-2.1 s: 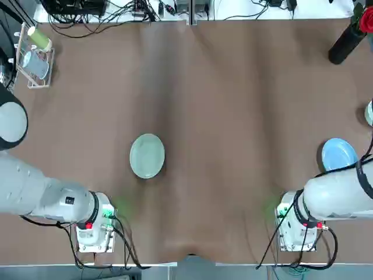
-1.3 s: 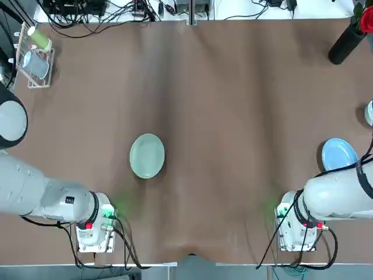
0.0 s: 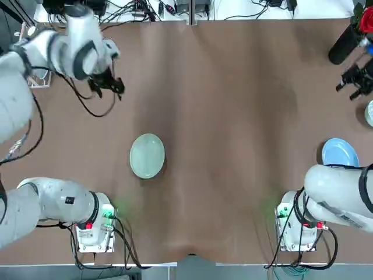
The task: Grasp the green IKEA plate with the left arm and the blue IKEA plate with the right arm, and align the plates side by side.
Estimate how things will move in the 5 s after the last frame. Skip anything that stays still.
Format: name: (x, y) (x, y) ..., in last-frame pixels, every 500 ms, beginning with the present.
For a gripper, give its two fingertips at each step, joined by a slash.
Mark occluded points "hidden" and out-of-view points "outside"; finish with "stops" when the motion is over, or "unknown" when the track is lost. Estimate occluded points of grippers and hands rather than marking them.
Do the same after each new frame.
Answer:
green plate: (147, 156) (147, 156) (149, 156) (151, 155) (153, 155) (158, 153) (166, 145) (175, 136) (182, 132) (188, 127) (191, 119)
blue plate: (340, 158) (340, 158) (337, 155) (335, 153) (332, 150) (322, 144) (312, 140) (301, 135) (288, 127) (275, 120) (262, 116)
left gripper: (101, 97)/(121, 100) (126, 126)/(145, 129) (135, 135)/(153, 137) (144, 143)/(161, 145) (153, 152)/(168, 153) (157, 146)/(173, 147) (163, 136)/(178, 136) (170, 126)/(186, 126) (177, 122)/(192, 121) (182, 116)/(198, 115) (185, 108)/(200, 106)
right gripper: (337, 89)/(351, 99) (337, 122)/(347, 132) (330, 126)/(339, 135) (323, 129)/(330, 138) (316, 133)/(322, 142) (306, 124)/(312, 133) (298, 119)/(304, 129) (289, 113)/(294, 124) (277, 106)/(281, 116) (265, 98)/(269, 109) (250, 93)/(255, 105)

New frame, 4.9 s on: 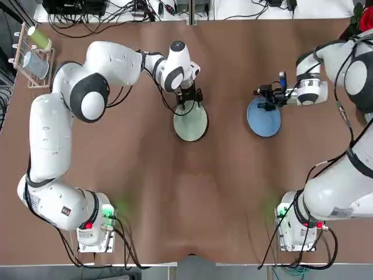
green plate: (191, 121) (191, 112) (192, 113) (195, 110) (194, 110) (193, 108) (190, 105) (188, 103) (189, 101) (190, 100) (191, 99)
blue plate: (263, 117) (255, 113) (252, 110) (247, 105) (243, 105) (239, 104) (234, 101) (230, 100) (226, 100) stops
left gripper: (184, 108)/(199, 107) (186, 106)/(201, 103) (186, 104)/(202, 101) (188, 99)/(203, 97) (189, 98)/(204, 94) (190, 96)/(206, 92) (192, 93)/(207, 88) (194, 91)/(208, 85) (196, 89)/(209, 83) (199, 88)/(211, 82) (199, 87)/(211, 80)
right gripper: (254, 93)/(258, 106) (238, 91)/(243, 104) (235, 86)/(240, 99) (228, 86)/(232, 100) (225, 84)/(228, 98) (222, 83)/(225, 98) (216, 83)/(219, 98) (212, 82)/(215, 97) (209, 81)/(211, 96) stops

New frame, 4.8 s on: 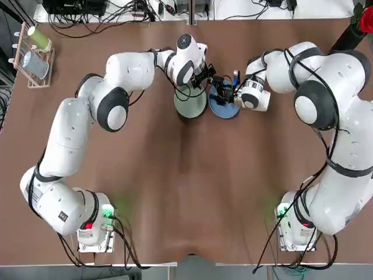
left gripper: (200, 88)/(212, 81) (198, 85)/(210, 79) (198, 85)/(210, 79) (198, 85)/(210, 79) (198, 85)/(210, 79) (194, 84)/(208, 77) (190, 82)/(205, 76) (181, 75)/(197, 69) (161, 56)/(179, 50) (137, 33)/(157, 28) (121, 20)/(142, 16)
right gripper: (207, 82)/(210, 96) (206, 83)/(209, 97) (204, 86)/(207, 99) (204, 86)/(207, 98) (204, 85)/(209, 97) (208, 82)/(214, 92) (212, 78)/(219, 87) (219, 71)/(228, 76) (239, 56)/(249, 59) (268, 41)/(279, 41) (285, 31)/(299, 27)

